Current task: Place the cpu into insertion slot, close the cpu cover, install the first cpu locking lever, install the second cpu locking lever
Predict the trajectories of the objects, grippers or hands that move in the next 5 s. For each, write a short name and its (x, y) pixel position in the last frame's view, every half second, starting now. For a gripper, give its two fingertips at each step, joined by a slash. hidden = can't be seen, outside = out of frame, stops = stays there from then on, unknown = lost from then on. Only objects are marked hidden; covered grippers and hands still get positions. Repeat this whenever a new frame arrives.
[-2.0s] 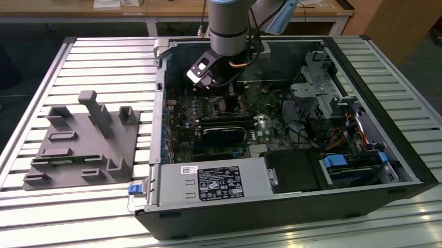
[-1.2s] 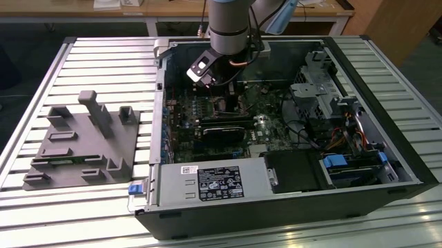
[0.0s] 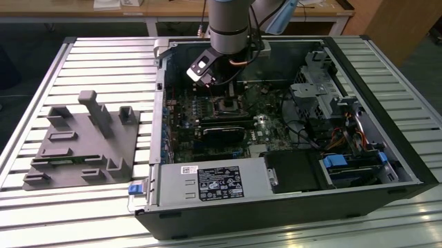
gripper: (229, 110)/(229, 108) (229, 109)/(229, 108) (229, 109)/(229, 108) (230, 109)/(229, 109) (229, 110)/(229, 109) (229, 110)/(229, 110) (229, 110)/(229, 110) (230, 109)/(230, 109) (230, 107)/(230, 107) (230, 104)/(230, 104) (231, 101)/(231, 100)

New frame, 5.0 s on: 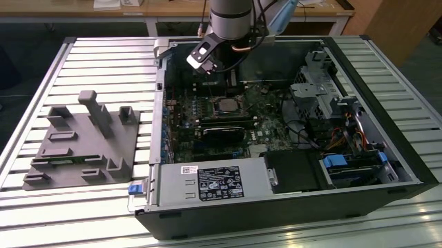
gripper: (231, 101)/(231, 100) (231, 100)/(231, 100) (231, 100)/(231, 100) (231, 100)/(231, 99) (231, 98)/(231, 98) (231, 96)/(231, 96) (231, 96)/(231, 96) (233, 96)/(233, 96) (235, 96)/(235, 95) (236, 94)/(236, 94) (236, 92)/(236, 92)

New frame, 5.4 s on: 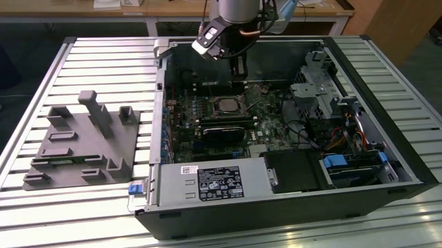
gripper: (236, 92)/(236, 92) (239, 91)/(239, 91) (245, 91)/(245, 91) (251, 91)/(251, 91) (258, 90)/(258, 90) (264, 90)/(264, 90) (267, 92)/(267, 91) (267, 94)/(267, 94) (266, 96)/(266, 96) stops

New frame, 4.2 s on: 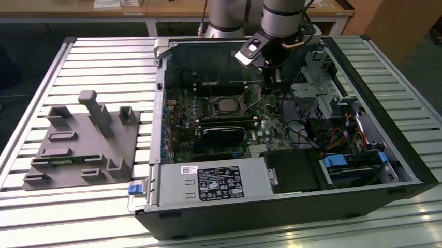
metal CPU socket cover: (252, 96) (252, 96) (252, 95) (250, 95) (249, 94) (247, 93) (245, 93) (243, 93) (241, 93) (239, 93) (228, 104)
gripper: (266, 97)/(266, 97) (265, 98)/(265, 98) (264, 98)/(264, 98) (260, 98)/(260, 98) (256, 99)/(256, 99) (253, 99)/(253, 99) (253, 99)/(253, 99) (252, 99)/(252, 99) (249, 99)/(249, 99) (246, 100)/(246, 100) (244, 100)/(244, 100)

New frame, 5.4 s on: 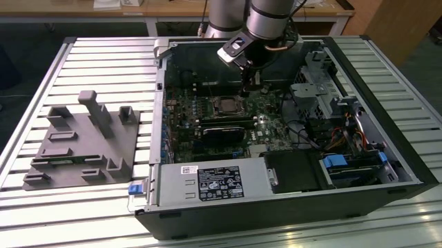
gripper: (243, 100)/(243, 100) (243, 101)/(243, 101) (242, 102)/(242, 102) (240, 103)/(240, 103) (236, 104)/(236, 103) (232, 104)/(232, 104) (227, 105)/(227, 105) stops

